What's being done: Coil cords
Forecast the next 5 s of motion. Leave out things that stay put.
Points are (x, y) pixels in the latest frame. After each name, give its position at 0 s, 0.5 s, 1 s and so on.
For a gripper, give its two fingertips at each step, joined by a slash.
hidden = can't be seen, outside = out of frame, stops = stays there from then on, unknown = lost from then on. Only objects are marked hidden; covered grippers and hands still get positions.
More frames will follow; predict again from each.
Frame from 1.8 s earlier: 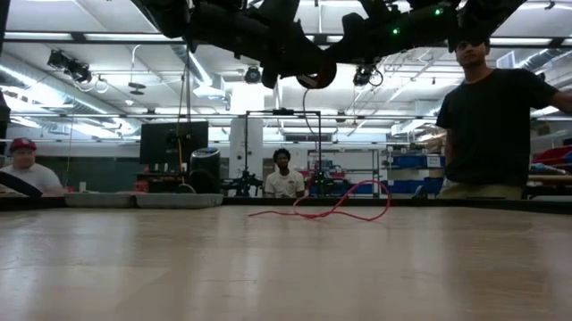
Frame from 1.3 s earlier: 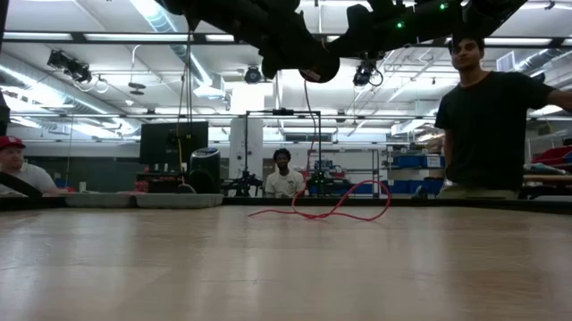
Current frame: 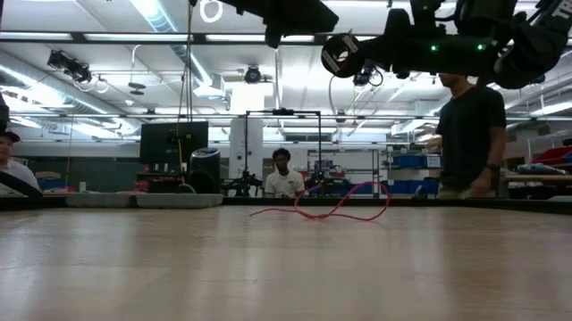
black wire spool: (343, 55) (342, 46) (341, 45) (338, 32) (340, 29) (336, 32) (328, 35) (321, 39) stops
robot's left gripper: (333, 28)/(337, 22) (323, 42)/(327, 38) (308, 44)/(311, 43) (314, 36)/(317, 32) (322, 22)/(323, 20) (324, 27)/(324, 27) (312, 34)/(312, 34) (306, 38)/(306, 38) (300, 33)/(300, 33) stops
robot's right gripper: (349, 48)/(349, 48) (348, 38)/(348, 38) (346, 37)/(346, 37) (344, 23)/(344, 23) (343, 20)/(343, 20) (344, 16)/(343, 18) (350, 10)/(349, 14) (355, 16)/(354, 20) (349, 43)/(347, 48) (330, 39)/(329, 46) (322, 45)/(321, 46)

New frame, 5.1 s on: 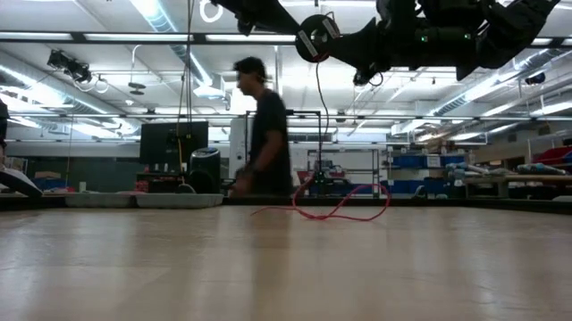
black wire spool: (318, 38) (321, 30) (336, 27) (344, 37) (345, 39) (338, 56) (337, 58) (337, 58) (339, 52) (336, 48) (337, 42)
red cord: (328, 173) (331, 175) (335, 176) (341, 177) (341, 177) (341, 182) (341, 183) (341, 183) (339, 181) stops
robot's left gripper: (301, 32)/(301, 32) (300, 20)/(300, 20) (326, 22)/(326, 22) (329, 24)/(329, 24) (328, 28)/(328, 28) (322, 44)/(322, 44) (322, 46)/(322, 46) (322, 46)/(322, 46) (323, 41)/(323, 41) (324, 34)/(324, 34) (324, 33)/(324, 33)
robot's right gripper: (322, 48)/(322, 49) (336, 72)/(336, 72) (329, 66)/(329, 67) (361, 72)/(360, 76) (376, 64)/(374, 69) (377, 31)/(371, 40) (361, 51)/(358, 58) (363, 49)/(360, 55) (361, 43)/(359, 49) (349, 41)/(347, 47) (345, 42)/(345, 42)

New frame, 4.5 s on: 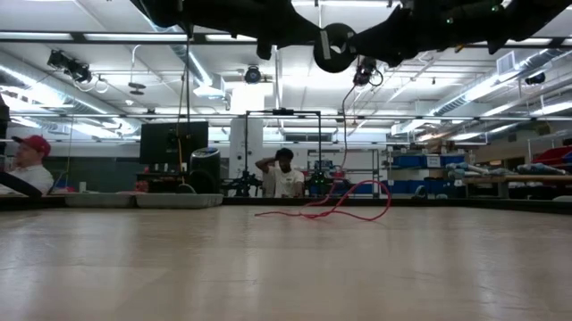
black wire spool: (336, 48) (337, 42) (339, 35) (339, 29) (333, 22) (328, 15) (323, 12) (325, 20) (326, 33) (326, 46) (327, 59)
red cord: (338, 180) (338, 179) (337, 178) (337, 177) (335, 175) (333, 172) (331, 172) (329, 173) (328, 175) (328, 178) (328, 180)
robot's left gripper: (324, 34)/(324, 34) (324, 33)/(324, 33) (313, 31)/(316, 27) (304, 53)/(308, 47) (323, 64)/(327, 56) (330, 72)/(335, 66) (329, 76)/(334, 70) (323, 82)/(323, 82) (298, 66)/(298, 66) (302, 59)/(302, 59) (314, 51)/(314, 51)
robot's right gripper: (349, 41)/(347, 47) (345, 42)/(345, 42) (345, 41)/(345, 41) (352, 22)/(352, 22) (345, 6)/(345, 6) (341, 11)/(341, 11) (334, 8)/(334, 8) (335, 13)/(335, 13) (343, 52)/(343, 52) (347, 64)/(347, 64) (345, 58)/(345, 58)

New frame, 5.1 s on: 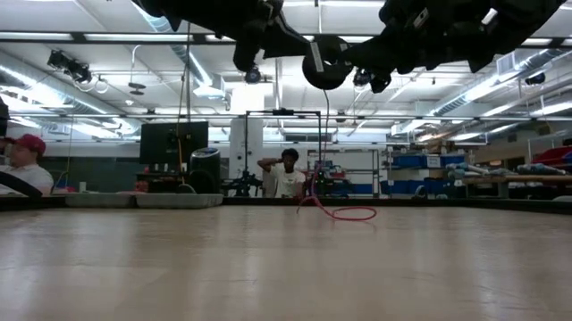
black wire spool: (327, 62) (325, 53) (322, 44) hidden hidden hidden hidden hidden hidden hidden hidden
red cord: (328, 181) (328, 177) (329, 173) (329, 155) (329, 133) (357, 133) (350, 133) (343, 134) stops
robot's left gripper: (314, 52)/(314, 52) (321, 32)/(321, 32) (328, 46)/(327, 49) (336, 35)/(336, 37) (343, 48)/(345, 49) (344, 46)/(346, 47) (350, 33)/(350, 30) (351, 17)/(353, 14) (352, 10)/(353, 6) (352, 5)/outside (353, 0)/outside
robot's right gripper: (343, 57)/(343, 57) (334, 45)/(334, 45) (338, 44)/(338, 44) outside outside outside outside outside outside stops

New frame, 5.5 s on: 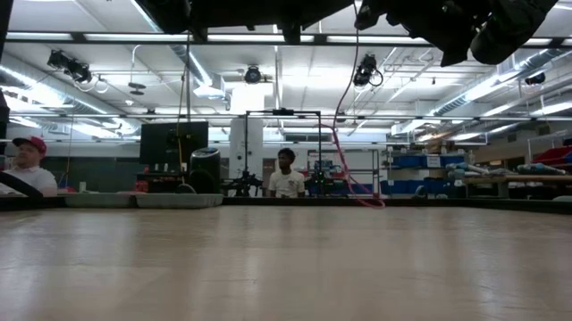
black wire spool: hidden hidden hidden hidden (335, 2) (332, 6) (328, 9) (330, 22) (333, 34) stops
red cord: (348, 136) (349, 137) (335, 137) (335, 137) (332, 144) (323, 152) (313, 160) (307, 166) (313, 169) (326, 170) (329, 168)
robot's left gripper: outside outside (350, 18)/(350, 18) (353, 11)/(353, 11) (354, 27)/(354, 27) (354, 34)/(354, 34) (347, 48)/(347, 48) (327, 56)/(327, 56) (322, 42)/(322, 42) (323, 42)/(323, 42) (325, 26)/(325, 26)
robot's right gripper: outside outside outside outside outside outside outside (348, 25)/(348, 25) (352, 39)/(352, 39) (354, 46)/(354, 46) (368, 30)/(368, 30)

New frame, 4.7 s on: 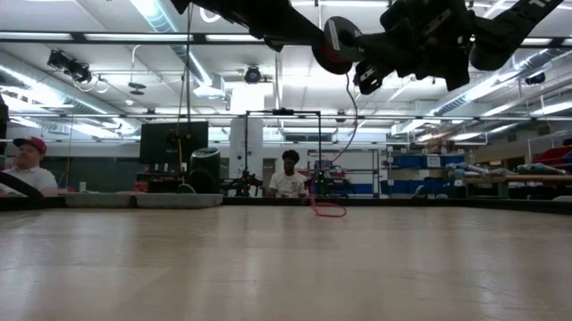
black wire spool: (337, 45) (335, 33) (332, 21) (330, 11) (329, 10) (327, 9) (328, 11) (328, 12) (329, 18) (331, 39) (333, 44)
red cord: (331, 171) (329, 166) (327, 160) (328, 157) (338, 160) (327, 156) (319, 157) (310, 158) (300, 158) (295, 156) (335, 168)
robot's left gripper: (323, 41)/(323, 41) (329, 22)/(329, 22) (313, 47)/(313, 47) (335, 83)/(341, 76) (341, 90)/(348, 85) (347, 73)/(354, 66) (350, 73)/(350, 72) (343, 72)/(343, 72) (311, 77)/(311, 77) (294, 49)/(294, 49) (299, 29)/(299, 29)
robot's right gripper: (355, 44)/(355, 44) (372, 20)/(372, 20) (355, 13)/(355, 13) (347, 8)/(347, 8) (346, 6)/(346, 6) (345, 3)/(344, 3) (344, 2)/(344, 2) (345, 9)/(345, 9) (346, 12)/(346, 12) (346, 43)/(346, 43) (351, 47)/(351, 47)

